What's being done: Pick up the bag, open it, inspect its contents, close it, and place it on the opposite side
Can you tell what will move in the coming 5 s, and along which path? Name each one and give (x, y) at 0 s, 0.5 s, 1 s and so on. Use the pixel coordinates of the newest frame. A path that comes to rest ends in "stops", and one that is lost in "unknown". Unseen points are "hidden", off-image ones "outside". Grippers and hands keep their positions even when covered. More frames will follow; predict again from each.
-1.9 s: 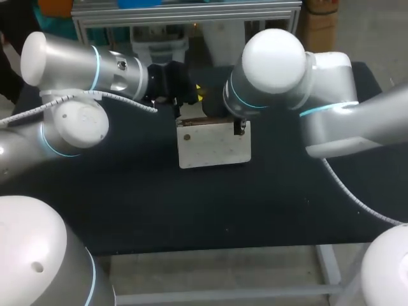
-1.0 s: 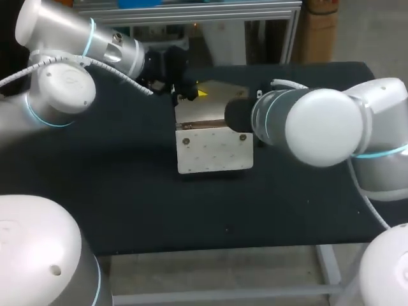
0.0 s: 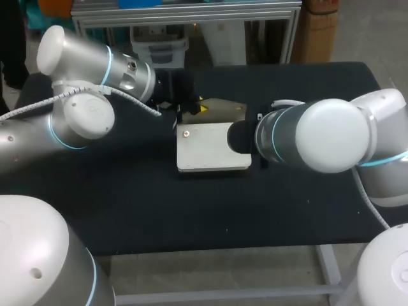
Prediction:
white handbag: (214, 137) (214, 143) (214, 147) (214, 148) (214, 149) stops
robot's left gripper: (203, 106) (204, 115) (206, 121) (206, 123) (207, 123) (206, 125) (205, 134) (206, 138) (201, 134) (199, 141) (199, 144)
robot's right gripper: (253, 135) (245, 145) (245, 154) (239, 155) (240, 154) (236, 152) stops

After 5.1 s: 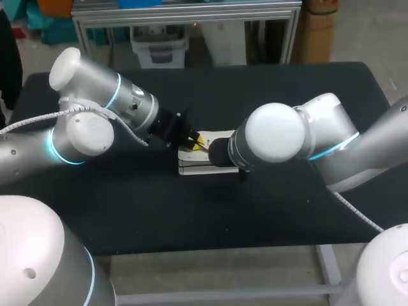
robot's left gripper: (200, 144) (197, 144) (196, 138) (199, 133) (201, 145) (200, 149) (202, 145) (197, 133) (193, 130) (192, 129) (186, 119)
robot's right gripper: (235, 155) (235, 155) (236, 155) (236, 155) (236, 155) (236, 155) (236, 155) (236, 155) (235, 152) (235, 147) (242, 133)

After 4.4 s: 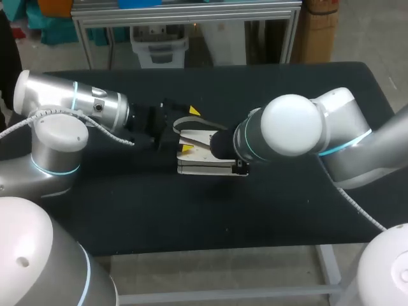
robot's left gripper: (192, 129) (188, 121) (183, 116) (179, 115) (181, 112) (181, 115) (176, 123) (179, 124) (177, 131) (180, 135) (181, 137)
robot's right gripper: (235, 148) (240, 137) (255, 127) (269, 123) (270, 121) (275, 125) (279, 132) (275, 134) (273, 138) (259, 139) (248, 138)

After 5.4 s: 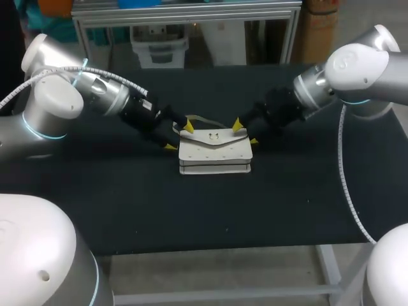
robot's left gripper: (181, 137) (181, 137) (183, 138) (184, 141) (184, 142) (184, 145) (185, 144) (184, 141) (183, 141) (185, 146) (190, 149)
robot's right gripper: (243, 136) (241, 135) (242, 135) (242, 136) (242, 136) (242, 137) (244, 137) (245, 135) (249, 133) (267, 131) (289, 123)

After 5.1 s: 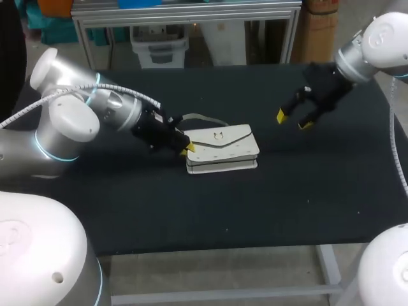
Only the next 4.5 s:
white handbag: (221, 148) (208, 137) (204, 136) (187, 131) (152, 121) (122, 111) (100, 102) (86, 94) (80, 91) (79, 92)
robot's left gripper: (190, 149) (174, 138) (170, 136) (165, 129) (121, 121) (94, 111) (70, 103) (54, 91) (49, 91) (42, 84)
robot's right gripper: (293, 122) (294, 119) (294, 119) (305, 112) (335, 92) (341, 76) (354, 68) (357, 67) (355, 66) (355, 63)

